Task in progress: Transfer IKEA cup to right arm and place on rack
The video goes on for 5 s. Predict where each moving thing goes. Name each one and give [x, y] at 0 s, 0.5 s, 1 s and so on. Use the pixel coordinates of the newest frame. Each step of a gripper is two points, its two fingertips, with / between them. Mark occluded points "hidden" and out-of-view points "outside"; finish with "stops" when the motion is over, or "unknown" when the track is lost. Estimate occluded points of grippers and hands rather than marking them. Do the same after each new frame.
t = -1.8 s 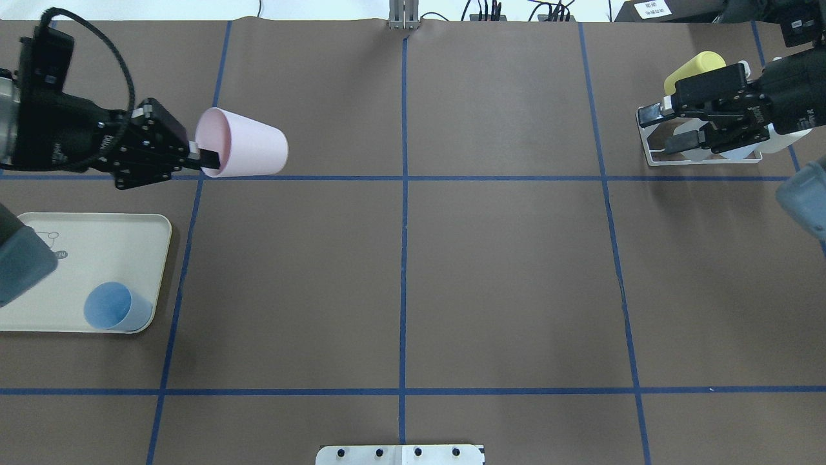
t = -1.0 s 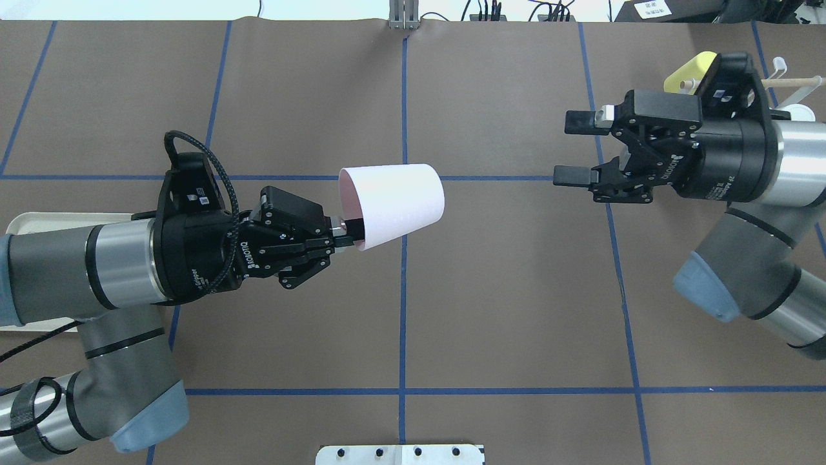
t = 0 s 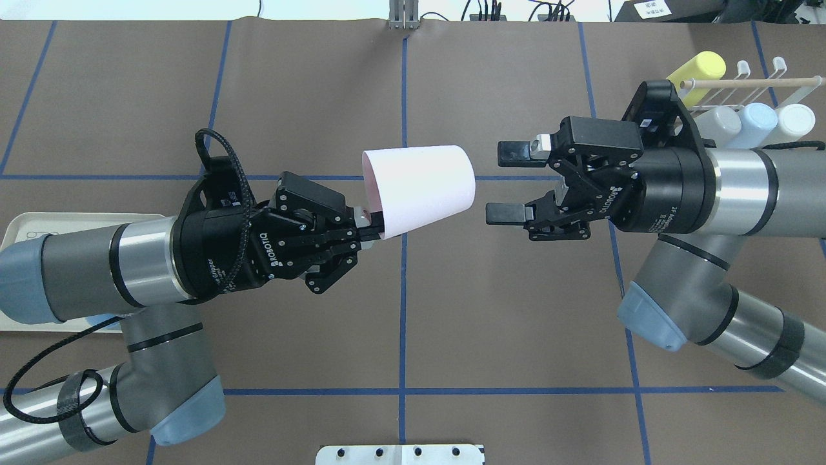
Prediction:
pink cup: [418, 189] [427, 206] [437, 216] [446, 226] [450, 230] [449, 231] [449, 224] [505, 161] [568, 91] [631, 20] [702, 12]
robot's left gripper: [402, 221]/[402, 219] [410, 237]/[409, 236] [424, 257]/[424, 255] [429, 260]/[429, 258] [431, 261]/[431, 259] [432, 261]/[431, 258] [389, 248]/[376, 190] [285, 178]/[278, 118] [198, 129]/[224, 94] [146, 123]/[182, 102] [122, 122]/[161, 106]
robot's right gripper: [493, 160]/[482, 213] [485, 174]/[473, 226] [481, 175]/[469, 227] [475, 183]/[463, 234] [468, 187]/[458, 234] [460, 193]/[453, 229] [461, 186]/[454, 222] [464, 107]/[469, 138] [527, 33]/[552, 49] outside outside

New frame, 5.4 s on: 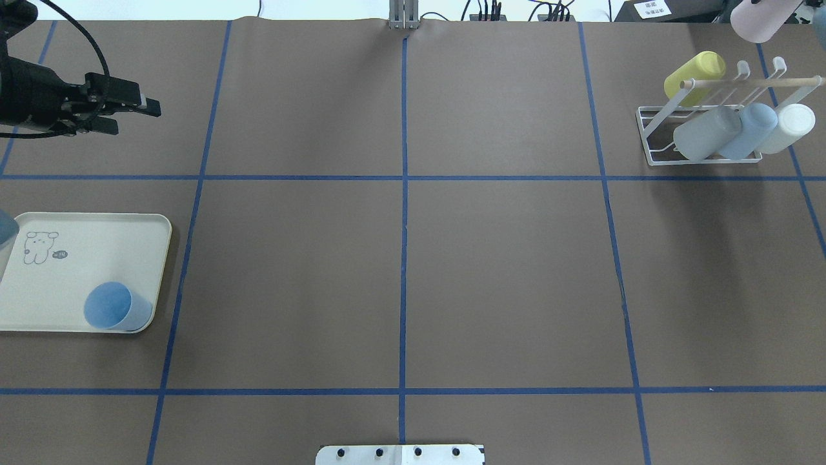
pink cup: [761, 15] [766, 29] [766, 42] [757, 54] [748, 67] [739, 77] [729, 81] stops
robot's left gripper: [119, 126]/[159, 109] [120, 127]/[159, 111] [120, 128]/[159, 111] [120, 127]/[159, 111] [120, 127]/[159, 111] [120, 127]/[159, 110] [116, 133]/[156, 117] [89, 172]/[134, 163] [68, 247]/[117, 240] [59, 289]/[109, 285] [67, 306]/[110, 303]
robot's right gripper: outside [757, 16]/[792, 10] [754, 31]/[787, 25] [751, 47]/[783, 42] [737, 57]/[768, 52] [722, 65]/[753, 59] [718, 64]/[760, 56] [714, 49]/[757, 42] [711, 45]/[755, 39] [713, 59]/[755, 56] [727, 86]/[768, 85]

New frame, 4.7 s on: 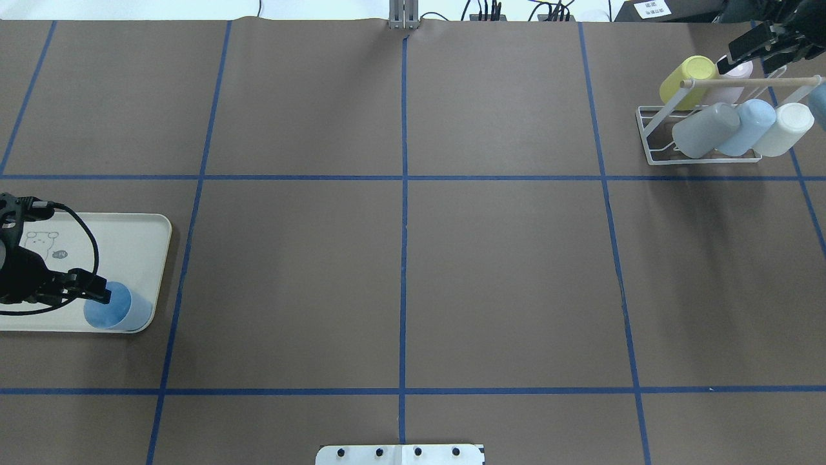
light blue cup: [117, 307] [118, 307] [124, 307] [157, 291] [215, 258] [276, 218] [311, 181] [334, 159] [345, 167] [347, 170] [357, 184]
robot's left gripper: [60, 298]/[109, 296] [75, 308]/[108, 307] [100, 313]/[105, 313] [128, 298]/[130, 298] [202, 260]/[204, 260] [277, 222]/[278, 222] [295, 191]/[295, 190] [326, 190]/[326, 188] [340, 203]/[340, 201] [342, 207]/[341, 204] [351, 221]/[351, 219]
robot's right gripper: [719, 68]/[761, 67] [732, 103]/[772, 101] [705, 122]/[745, 126] [645, 117]/[683, 132] [579, 107]/[607, 136] [511, 148]/[527, 183] [432, 174]/[444, 221] [407, 180]/[420, 231] [396, 170]/[404, 223] [381, 155]/[387, 211] [377, 154]/[383, 209]

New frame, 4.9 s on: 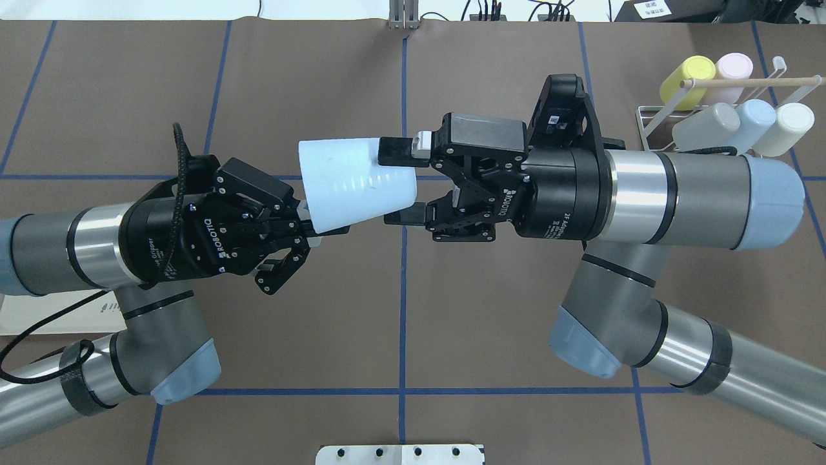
light blue cup: [356, 182] [360, 189] [361, 193] [357, 201] [356, 202] [365, 173] [443, 111] [525, 51] [610, 14] [720, 12] [785, 22]
robot's left gripper: [350, 218]/[349, 216] [354, 227]/[353, 224] [354, 229]/[354, 227] [357, 247]/[346, 208] [349, 266]/[323, 182] [342, 229]/[314, 144] [320, 164]/[301, 86] [267, 145]/[262, 88] [206, 146]/[218, 109] [149, 134]/[180, 109] [83, 132]/[134, 126]
robot's right gripper: [378, 155]/[383, 211] [378, 149]/[382, 205] [376, 148]/[381, 202] [366, 166]/[371, 203] [365, 173]/[371, 206] [377, 155]/[384, 185] [451, 93]/[461, 113] [526, 31]/[545, 45] outside/[636, 3] outside [778, 10]/[814, 1]

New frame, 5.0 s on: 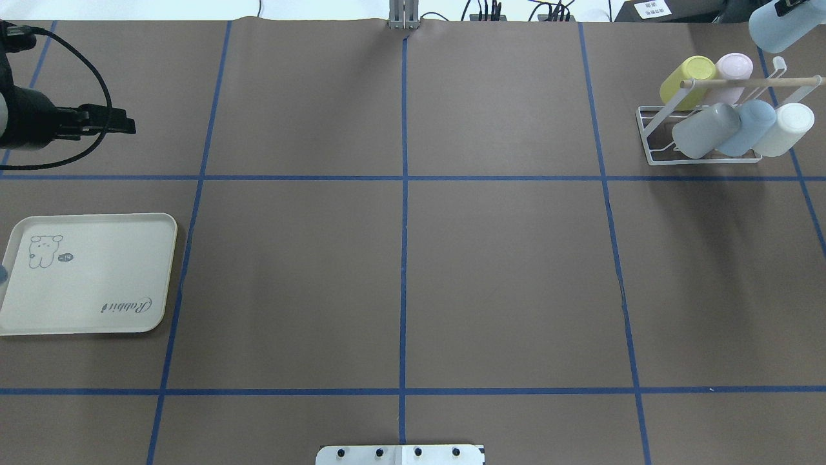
light blue cup: [785, 22] [787, 29] [790, 35] [790, 45] [788, 59] [775, 74] [769, 79] stops
robot's left gripper: [83, 131]/[134, 125] [61, 140]/[115, 138] [62, 142]/[115, 140] [64, 143]/[117, 141] [67, 142]/[120, 139] [63, 143]/[116, 141] [24, 150]/[80, 156] outside outside outside outside
robot's right gripper: [778, 10]/[814, 1] [780, 6]/outside [780, 21]/[815, 15] [779, 34]/[814, 29] [778, 48]/[812, 42] [773, 57]/[818, 50] [781, 47]/outside outside outside outside outside

